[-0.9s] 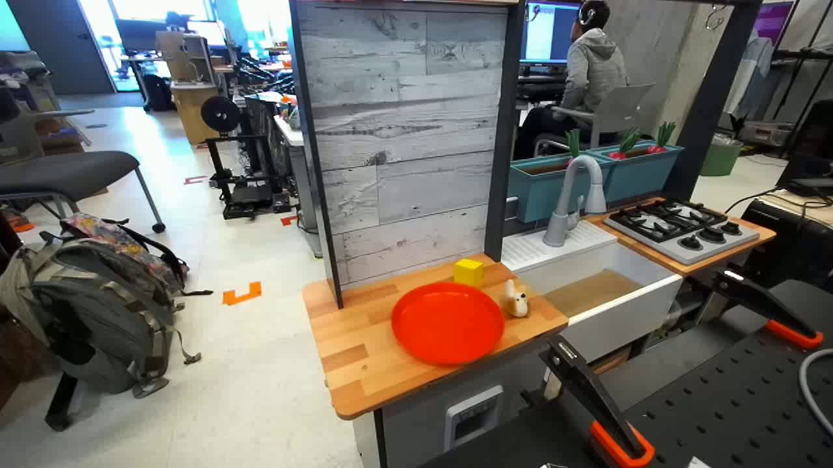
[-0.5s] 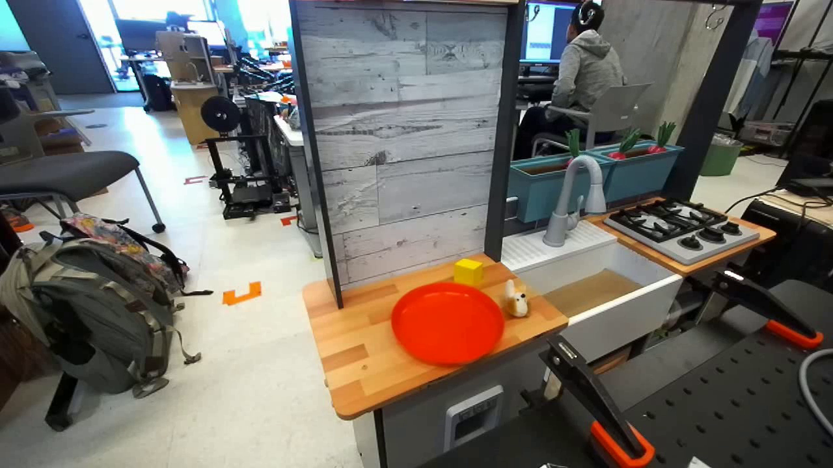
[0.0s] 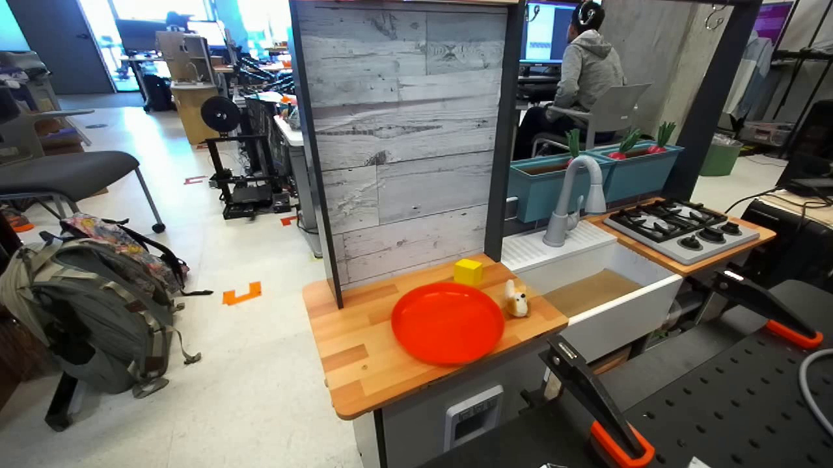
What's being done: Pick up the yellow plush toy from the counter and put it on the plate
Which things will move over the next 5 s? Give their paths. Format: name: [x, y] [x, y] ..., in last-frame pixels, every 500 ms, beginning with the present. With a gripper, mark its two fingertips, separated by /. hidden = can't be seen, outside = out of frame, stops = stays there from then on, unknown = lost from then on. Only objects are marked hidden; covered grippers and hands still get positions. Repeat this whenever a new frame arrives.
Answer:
gripper: outside outside [580, 140]/[517, 134] [555, 175]/[498, 171] [557, 196]/[501, 196] [545, 234]/[495, 241] [532, 239]/[488, 251] [512, 246]/[471, 260] [495, 254]/[456, 270] [488, 269]/[468, 277] [486, 271]/[473, 277]

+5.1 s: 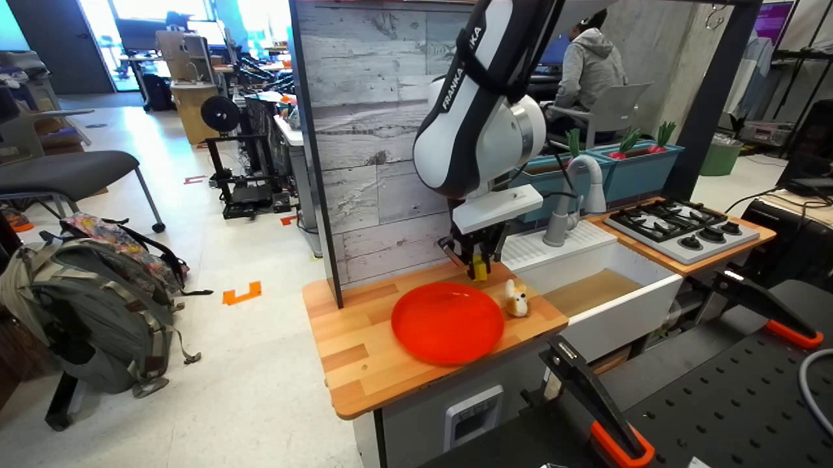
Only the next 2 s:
yellow plush cube: [476, 269] [479, 254] [474, 279] [476, 298] [477, 317]
gripper: [486, 271]/[473, 277] [488, 254]/[474, 259] [484, 281]/[469, 288] [491, 317]/[477, 326] [495, 314]/[473, 329]

